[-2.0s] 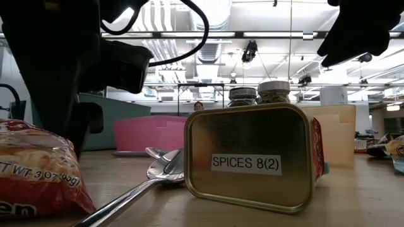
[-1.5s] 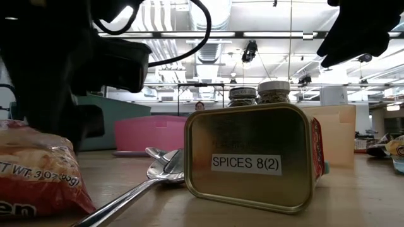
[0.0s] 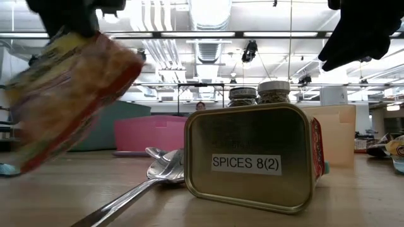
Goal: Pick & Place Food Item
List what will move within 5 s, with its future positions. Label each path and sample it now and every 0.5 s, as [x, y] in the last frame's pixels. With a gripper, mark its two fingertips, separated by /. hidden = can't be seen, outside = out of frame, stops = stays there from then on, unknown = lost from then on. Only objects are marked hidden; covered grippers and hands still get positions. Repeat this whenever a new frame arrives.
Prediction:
red ramen packet: [71, 101] [91, 80] [110, 60] [113, 75] [114, 101] hidden hidden hidden hidden hidden hidden
robot's left gripper: [90, 41]/[89, 40] [112, 1]/[112, 1] [115, 28]/[115, 28] [119, 55]/[119, 55] [117, 86]/[117, 86] [121, 107]/[121, 107] [115, 106]/[115, 107] [109, 104]/[112, 107] [107, 96]/[115, 103] [118, 96]/[124, 96] [94, 79]/[81, 70]
robot's right gripper: [320, 61]/[324, 70] [320, 62]/[324, 71] [319, 58]/[321, 66] [302, 45]/[305, 49] [304, 48]/[304, 48] [313, 61]/[311, 61] [315, 63]/[313, 64] [316, 63]/[314, 65] [316, 63]/[314, 65] [314, 61]/[312, 63] [309, 53]/[309, 59]

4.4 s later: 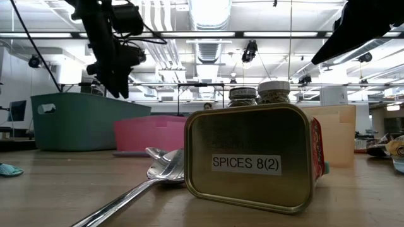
robot's left gripper: [118, 96]/[126, 97] [107, 81]/[97, 76] [53, 88]/[67, 74] outside/[33, 99] outside outside outside outside outside outside outside
robot's right gripper: [315, 61]/[313, 64] [311, 56]/[310, 60] [294, 27]/[297, 42] [290, 20]/[295, 39] [292, 41]/[297, 57] [292, 37]/[295, 54] stops

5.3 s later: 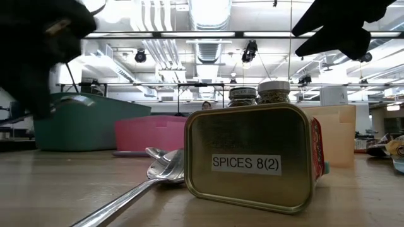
spoon with dark handle: [39, 112] [121, 88] [157, 96] [161, 114] [165, 115] hidden hidden hidden hidden hidden hidden
robot's left gripper: [48, 120]/[49, 119] [156, 74]/[156, 74] [161, 89]/[162, 89] [163, 117]/[163, 117] [166, 124]/[166, 124] [164, 137]/[164, 137] [162, 140]/[163, 140] [162, 140]/[163, 140] [161, 139]/[163, 139] [165, 111]/[166, 110] [152, 120]/[142, 120]
robot's right gripper: [293, 37]/[296, 55] [286, 36]/[290, 50] [270, 25]/[277, 32] [255, 31]/[263, 36] [255, 35]/[262, 39] [256, 37]/[263, 41] [257, 40]/[264, 43] stops

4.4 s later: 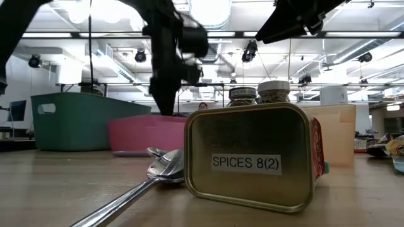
fork with purple handle: [157, 153] [157, 153] [157, 153] [157, 153] [157, 153] [155, 154] [148, 155] [145, 156] [143, 156] [142, 157] [131, 158]
robot's left gripper: [166, 117]/[168, 116] [158, 114]/[149, 113] [143, 136]/[137, 138] [165, 136]/[161, 137] [155, 147]/[151, 149] [145, 158]/[141, 160] [127, 166]/[122, 167] [138, 156]/[127, 160] [133, 159]/[122, 162] [127, 159]/[127, 159] [119, 159]/[119, 159]

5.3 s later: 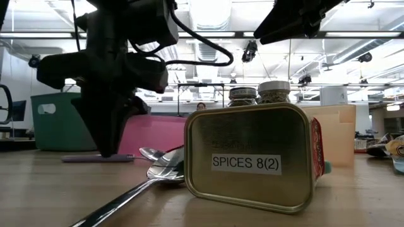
fork with purple handle: [120, 158] [120, 158] [120, 158] [120, 158] [119, 158] [116, 158] [113, 158] [111, 158] [109, 158] [95, 158] [68, 160]
spoon with teal handle: [230, 162] [230, 162] [230, 162] [230, 162] [229, 162] [226, 162] [222, 163] [218, 163] [214, 163] stops
robot's left gripper: [110, 156]/[105, 156] [137, 146]/[129, 147] [147, 141]/[138, 142] [149, 146]/[140, 151] [137, 162]/[128, 166] [128, 166]/[127, 166] [121, 167]/[119, 168] [120, 168]/[109, 171] [113, 169]/[112, 169] [95, 172]/[95, 172] [79, 163]/[79, 163]

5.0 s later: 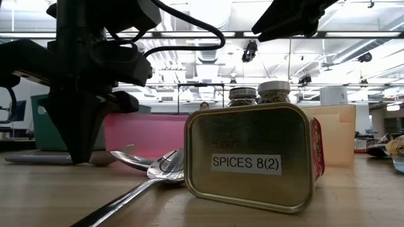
fork with purple handle: [68, 160] [52, 160] [47, 162] [46, 162] [49, 152] [50, 136] [93, 110] [147, 82] [155, 110] hidden hidden
robot's left gripper: [79, 163]/[79, 163] [68, 164]/[61, 164] [70, 175]/[53, 178] [65, 179]/[64, 179] [64, 170]/[64, 170] [68, 143]/[68, 143] [114, 68]/[114, 68] [167, 65]/[167, 65] [163, 109]/[163, 109] [161, 125]/[161, 125] [153, 135]/[153, 135]
robot's right gripper: [253, 33]/[258, 40] [253, 33]/[258, 40] [253, 32]/[258, 40] [252, 30]/[257, 38] [252, 30]/[257, 38] [251, 28]/[256, 37] [251, 28]/[256, 37] [250, 25]/[255, 35] [250, 25]/[255, 35] [247, 20]/[252, 31] [247, 21]/[253, 32]

